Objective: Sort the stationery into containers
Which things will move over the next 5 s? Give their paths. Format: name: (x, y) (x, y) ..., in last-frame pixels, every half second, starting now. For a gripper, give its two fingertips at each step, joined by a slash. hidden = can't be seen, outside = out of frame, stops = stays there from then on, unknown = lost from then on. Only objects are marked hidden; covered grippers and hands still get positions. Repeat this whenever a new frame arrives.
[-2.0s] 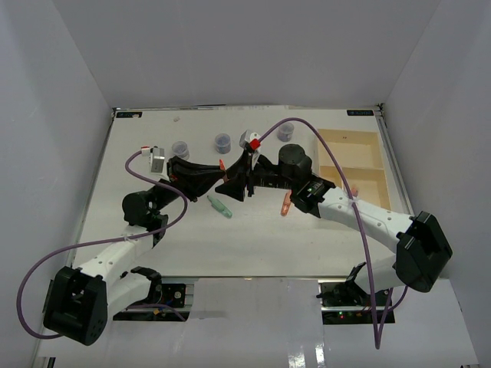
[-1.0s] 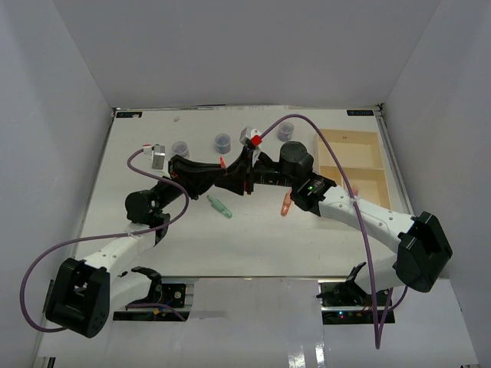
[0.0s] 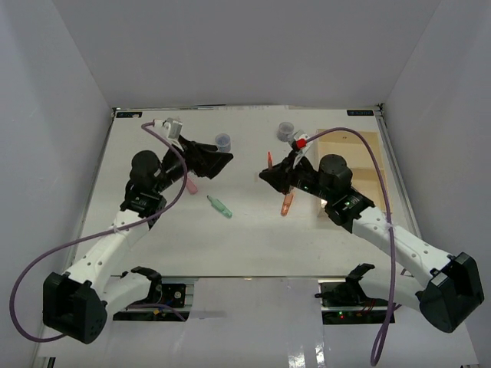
thin orange pen: (271, 166) (296, 174) (303, 184) (305, 188) (306, 191) (304, 193) (282, 181) (261, 177) (248, 178) (244, 177) (243, 177)
clear pen cap: (256, 177) (256, 177) (256, 177) (256, 177) (256, 177) (256, 177) (250, 148) (237, 144) (236, 153) (236, 156) (237, 157)
robot's left gripper: (217, 146)/(232, 153) (240, 165)/(259, 163) (249, 167)/(266, 167) (247, 171)/(261, 171) (251, 174)/(260, 174) (254, 174)/(256, 174) (255, 144)/(257, 144) (238, 148)/(240, 149) (234, 149)/(235, 150) stops
robot's right gripper: (259, 174)/(261, 172) (287, 181)/(289, 180) (295, 191)/(297, 190) (297, 197)/(300, 196) (298, 198)/(300, 197) (297, 199)/(299, 198) (274, 192)/(276, 191) (248, 187)/(249, 185) (237, 190)/(238, 188) (234, 187)/(235, 185) (232, 187)/(233, 186)

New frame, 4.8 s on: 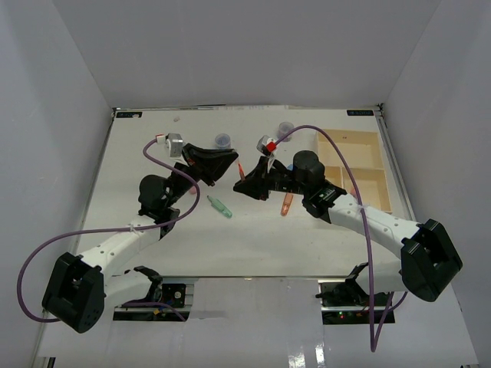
thin orange pen: (243, 177) (243, 176) (242, 175) (243, 175) (244, 174) (244, 172) (245, 170) (245, 167) (252, 169) stops
clear pen cap: (237, 157) (238, 157) (238, 156) (238, 156) (240, 157) (241, 158) (242, 157) (243, 155) (249, 156) stops
robot's left gripper: (236, 151)/(237, 152) (236, 151)/(237, 152) (237, 151)/(238, 152) (238, 150)/(239, 151) (240, 153)/(240, 154) (241, 154)/(242, 155) (242, 153)/(244, 158) (241, 153)/(249, 166) (240, 128)/(253, 144) (250, 128)/(260, 139) (254, 134)/(261, 142)
robot's right gripper: (233, 187)/(234, 185) (232, 187)/(233, 185) (232, 185)/(233, 183) (232, 184)/(233, 182) (232, 183)/(233, 181) (233, 182)/(234, 179) (234, 180)/(234, 178) (234, 176)/(235, 174) (241, 177)/(242, 175) stops

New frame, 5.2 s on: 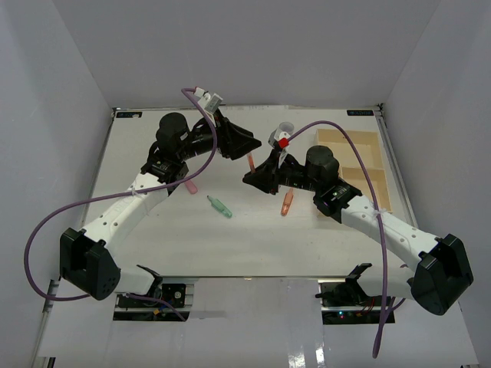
thin orange pen: (252, 169) (253, 169) (253, 169) (252, 169) (251, 168) (250, 167) (251, 166) (252, 165) (255, 162) (254, 160) (253, 157)
clear pen cap: (250, 157) (250, 157) (250, 156) (249, 156) (248, 156) (248, 155) (248, 155) (249, 154) (250, 152) (250, 150) (250, 147)
robot's left gripper: (254, 134)/(261, 142) (252, 132)/(260, 140) (255, 136)/(259, 141) (256, 136)/(260, 142) (257, 139)/(260, 145) (259, 144)/(260, 145) (257, 145)/(258, 146) (258, 144)/(259, 146) (259, 142)/(260, 143) (260, 140)/(261, 141) (259, 136)/(260, 137)
robot's right gripper: (243, 178)/(244, 176) (243, 178)/(244, 176) (243, 178)/(244, 176) (242, 178)/(243, 176) (241, 175)/(242, 173) (241, 175)/(242, 173) (241, 174)/(242, 172) (242, 172)/(243, 170) (245, 168)/(246, 166) (244, 166)/(245, 164) (243, 162)/(244, 160)

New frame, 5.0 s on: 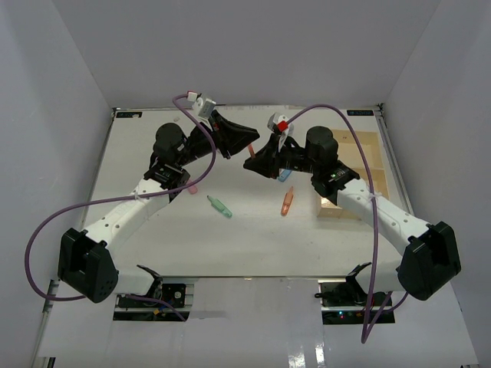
thin orange pen: (253, 156) (253, 156) (253, 156) (254, 155) (254, 155) (253, 151) (260, 147) (264, 157) (267, 155) (291, 159) hidden
clear pen cap: (250, 146) (250, 146) (250, 146) (251, 145) (250, 145) (249, 141) (256, 137) (260, 147) (264, 144) (290, 148) hidden
robot's left gripper: (259, 136)/(260, 137) (259, 138)/(260, 139) (259, 137)/(261, 138) (260, 136)/(261, 138) (260, 137)/(261, 138) (258, 133)/(259, 135) (262, 123)/(264, 124) (269, 138)/(270, 140) (267, 150)/(274, 156) (255, 148)/(268, 156) (211, 157)/(231, 157)
robot's right gripper: (243, 162)/(244, 160) (244, 163)/(245, 161) (244, 161)/(245, 159) (245, 160)/(246, 158) (245, 160)/(246, 158) (243, 155)/(244, 153) (248, 149)/(249, 147) (254, 163)/(255, 161) (258, 163)/(259, 161) (279, 167)/(280, 166) (342, 169)/(344, 169)

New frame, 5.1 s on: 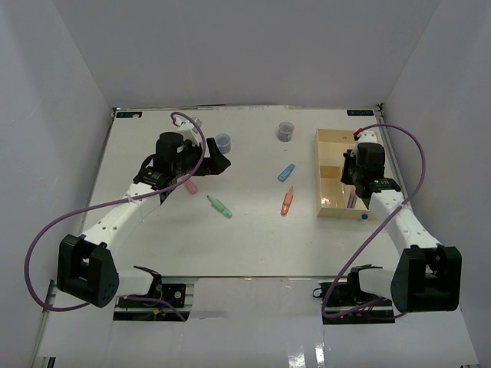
blue correction tape: (286, 173) (286, 173) (286, 173) (286, 173) (286, 173) (285, 173) (282, 174) hidden hidden (321, 195) (321, 195)
robot's left gripper: (209, 162)/(229, 162) (203, 167)/(225, 167) (201, 167)/(222, 167) (196, 168)/(219, 168) (196, 169)/(218, 168) (195, 169)/(217, 168) (195, 169)/(217, 168) (195, 169)/(217, 168) (195, 171)/(218, 169) (195, 174)/(217, 171) (173, 184)/(194, 174)
robot's right gripper: (344, 172)/(346, 172) (344, 186)/(358, 188) (327, 168)/(348, 170) (283, 167)/(304, 168) (280, 167)/(298, 170) (280, 172)/(291, 173) (276, 171)/(282, 171) (308, 166)/(315, 166) (323, 184)/(330, 183) (319, 180)/(341, 179) (322, 167)/(348, 165)

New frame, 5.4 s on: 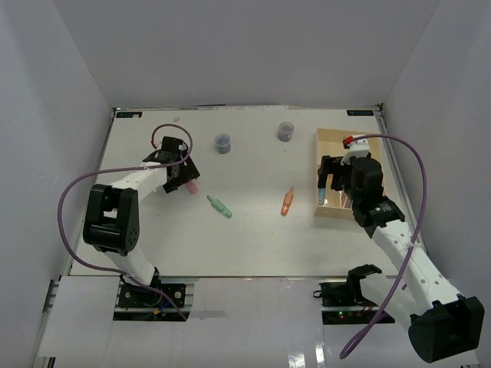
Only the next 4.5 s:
pink correction tape: (189, 185) (189, 185) (188, 186) (192, 176) (206, 167) (208, 162) (209, 162) (209, 163) (237, 164) hidden
robot's left gripper: (176, 187)/(194, 177) (180, 184)/(194, 177) (183, 184)/(189, 181) (188, 173)/(193, 170) (203, 162)/(208, 159) (207, 160)/(211, 158) (207, 159)/(211, 157) (206, 159)/(210, 158) (200, 161)/(216, 156) (196, 163)/(213, 159)
robot's right gripper: (319, 170)/(345, 167) (316, 170)/(341, 167) (314, 170)/(339, 166) (282, 183)/(301, 172) (229, 181)/(247, 168) (208, 176)/(226, 166) (201, 173)/(215, 166) (207, 168)/(210, 167) (227, 174)/(229, 173) (309, 168)/(312, 168)

